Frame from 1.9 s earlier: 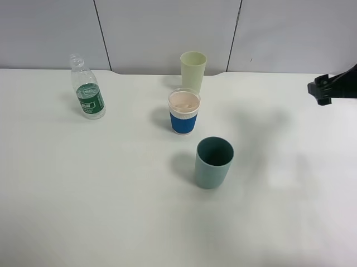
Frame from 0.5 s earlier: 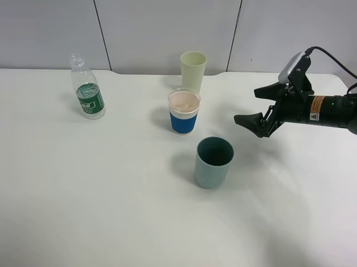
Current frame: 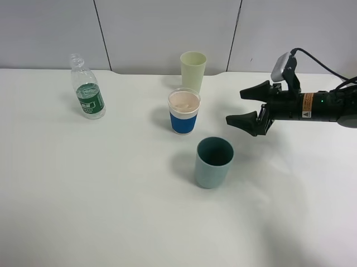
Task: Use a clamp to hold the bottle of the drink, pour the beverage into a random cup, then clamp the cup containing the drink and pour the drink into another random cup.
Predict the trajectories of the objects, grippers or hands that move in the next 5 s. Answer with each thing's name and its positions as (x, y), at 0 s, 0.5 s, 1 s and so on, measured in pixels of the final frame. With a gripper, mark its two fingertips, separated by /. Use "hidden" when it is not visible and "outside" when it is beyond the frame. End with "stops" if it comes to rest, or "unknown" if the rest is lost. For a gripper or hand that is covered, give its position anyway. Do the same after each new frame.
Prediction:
clear cup with blue and white sleeve: (184, 111) (184, 111) (184, 111) (184, 111) (184, 111) (183, 111) (181, 110) (181, 100) (182, 86) (184, 71) (186, 55)
black robot gripper: (226, 120)/(240, 94) (200, 124)/(208, 96) (192, 130)/(199, 101) (183, 134)/(192, 103) (174, 132)/(186, 101) (170, 132)/(182, 104) (166, 128)/(177, 105) (165, 117)/(175, 97) (166, 102)/(175, 83) (165, 87)/(175, 70) (165, 72)/(176, 56)

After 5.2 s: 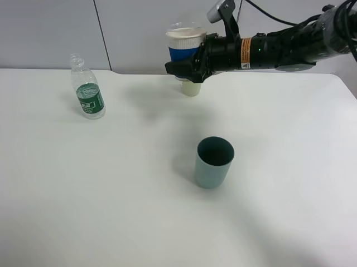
clear cup with blue and white sleeve: (186, 51) (191, 51) (195, 51) (205, 49) (209, 43) (225, 53) (239, 72) (231, 79) (229, 85) (230, 88) (230, 90)
black robot gripper: (165, 67)/(176, 51) (173, 72)/(181, 53) (180, 78)/(187, 54) (191, 78)/(196, 52) (195, 72)/(200, 46) (210, 85)/(214, 54) (226, 102)/(227, 62) (220, 105)/(218, 66) (220, 106)/(211, 69) (222, 106)/(209, 71) (224, 106)/(209, 72)

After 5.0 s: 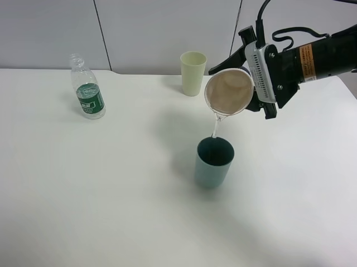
clear cup with blue and white sleeve: (230, 90) (230, 91) (231, 93) (227, 95) (223, 98) (222, 100) (217, 91) (208, 69) (204, 29) (190, 43) (178, 71)
black robot gripper: (224, 106)/(209, 72) (225, 106)/(208, 73) (226, 104)/(208, 74) (222, 104)/(203, 77) (219, 103)/(198, 80) (218, 98)/(195, 84) (211, 95)/(195, 77) (199, 94)/(198, 58) (179, 52)/(191, 32) (165, 62)/(180, 45) (158, 86)/(172, 70)

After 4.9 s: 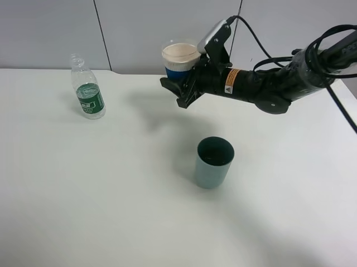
clear cup with blue and white sleeve: (182, 65) (166, 89) (163, 107) (163, 113) (163, 114) (164, 114) (165, 115) (167, 117) stops
black robot gripper: (161, 81)/(175, 65) (149, 105)/(161, 87) (148, 123)/(160, 103) (149, 130)/(160, 109) (149, 131)/(160, 110) (146, 129)/(158, 104) (142, 119)/(154, 94) (141, 102)/(152, 78) (147, 70)/(163, 46) outside outside

